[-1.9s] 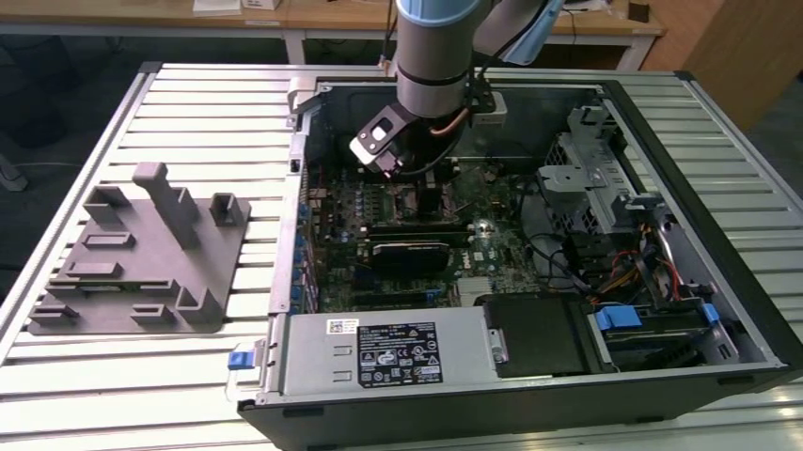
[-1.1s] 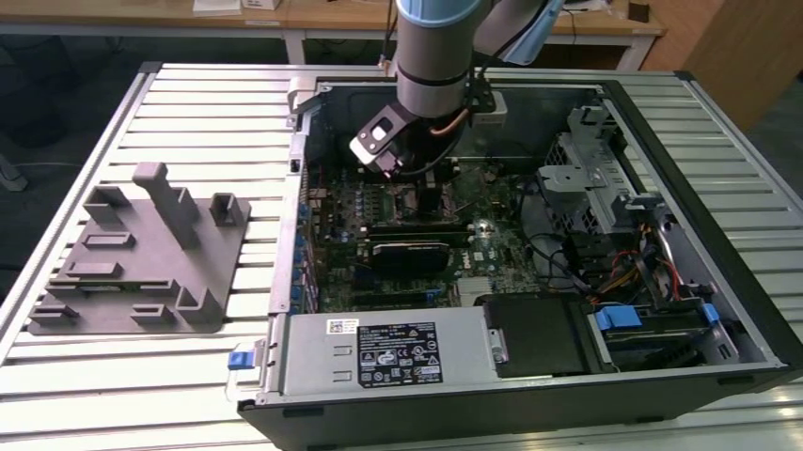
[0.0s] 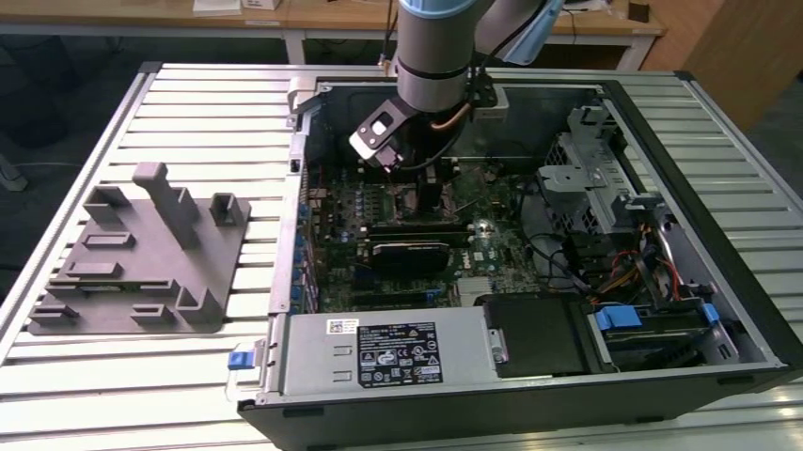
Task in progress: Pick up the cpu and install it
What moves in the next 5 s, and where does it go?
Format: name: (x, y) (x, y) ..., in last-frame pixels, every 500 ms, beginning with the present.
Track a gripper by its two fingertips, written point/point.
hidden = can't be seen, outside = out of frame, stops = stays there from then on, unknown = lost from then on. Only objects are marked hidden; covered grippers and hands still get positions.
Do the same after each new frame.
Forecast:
gripper: (423, 211)/(420, 180) (423, 210)/(420, 181) (422, 207)/(420, 185) (422, 202)/(421, 191) (421, 197)/(421, 196) stops

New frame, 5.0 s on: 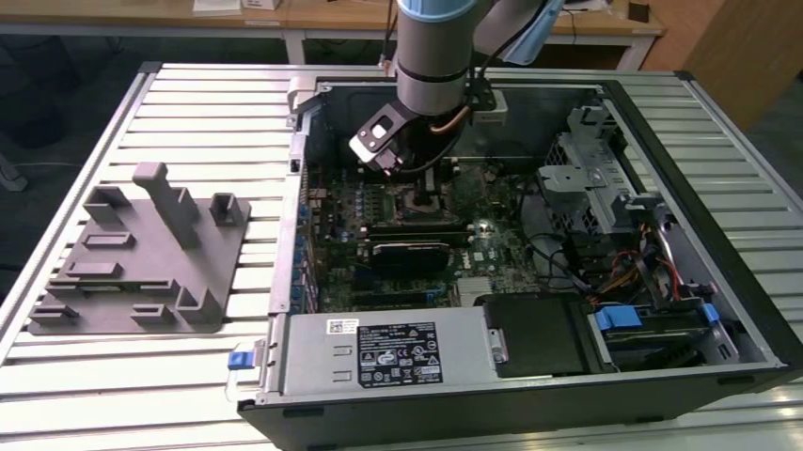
gripper: (421, 202)/(421, 201) (421, 200)/(421, 200) (422, 196)/(422, 196) (423, 189)/(423, 189) (424, 182)/(424, 182) (424, 179)/(424, 179) (424, 179)/(424, 178) (424, 178)/(424, 178) (424, 178)/(424, 177) (425, 173)/(425, 173) (425, 170)/(425, 170)

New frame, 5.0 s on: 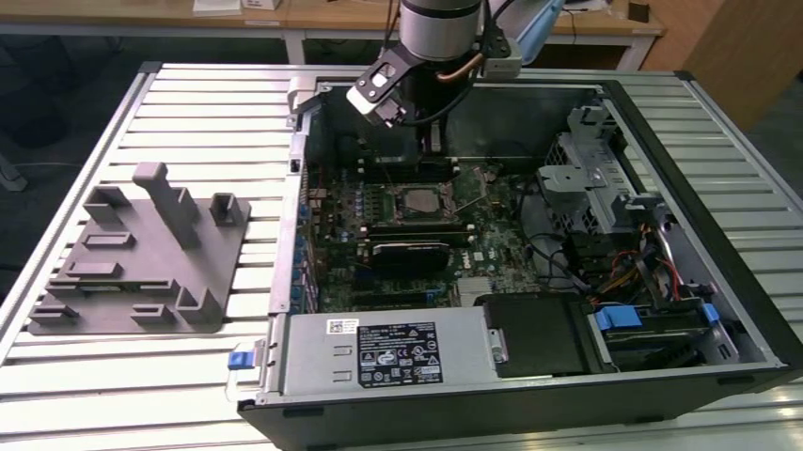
gripper: (425, 170)/(425, 170) (425, 170)/(425, 170) (428, 170)/(428, 170) (435, 170)/(435, 170) (442, 170)/(442, 169) (450, 170)/(450, 169) (458, 170)/(457, 169) (465, 170)/(465, 169) (472, 169)/(472, 169) (481, 169)/(481, 169) (489, 169)/(489, 169)

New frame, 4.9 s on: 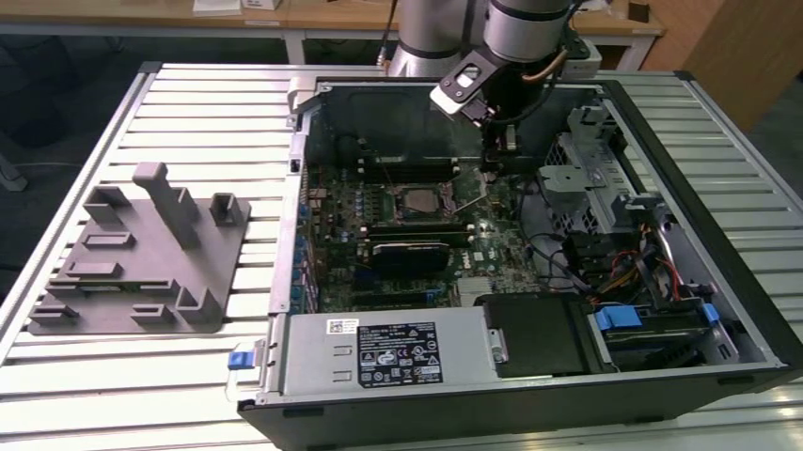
metal CPU socket retention frame: (467, 189) (467, 189) (467, 189) (467, 189) (467, 189) (467, 189) (467, 189) (460, 187) (454, 186) (446, 186) (439, 191)
gripper: (487, 169)/(487, 169) (494, 169)/(494, 169) (498, 172)/(497, 171) (498, 175)/(498, 174) (497, 178)/(497, 178) (495, 180)/(495, 180) (490, 181)/(490, 180) (481, 181)/(481, 180) (470, 181)/(469, 181) (463, 181)/(463, 181) (458, 181)/(458, 181)

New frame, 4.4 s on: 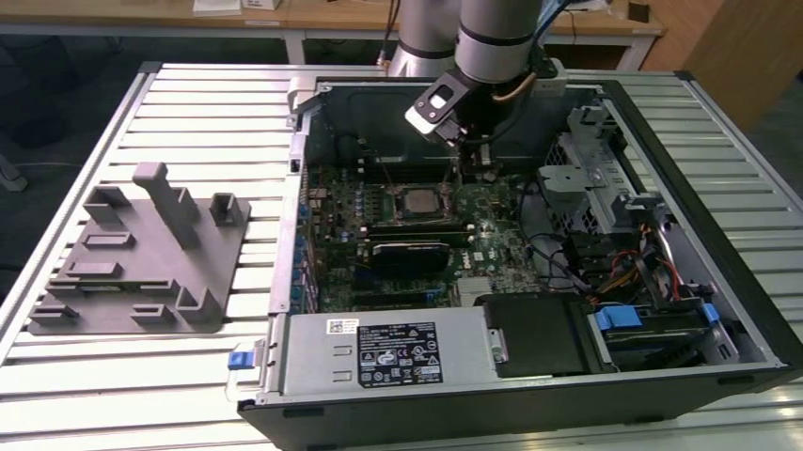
metal CPU socket retention frame: (448, 185) (440, 190) (432, 194) (424, 198) stops
gripper: (464, 181)/(464, 181) (459, 181)/(459, 181) (455, 181)/(455, 181) (455, 181)/(455, 181) (451, 182)/(451, 181) (451, 182)/(451, 182) (445, 183)/(445, 182) (438, 183)/(437, 183) (433, 185)/(432, 184) (428, 186)/(428, 186) (424, 187)/(424, 187)

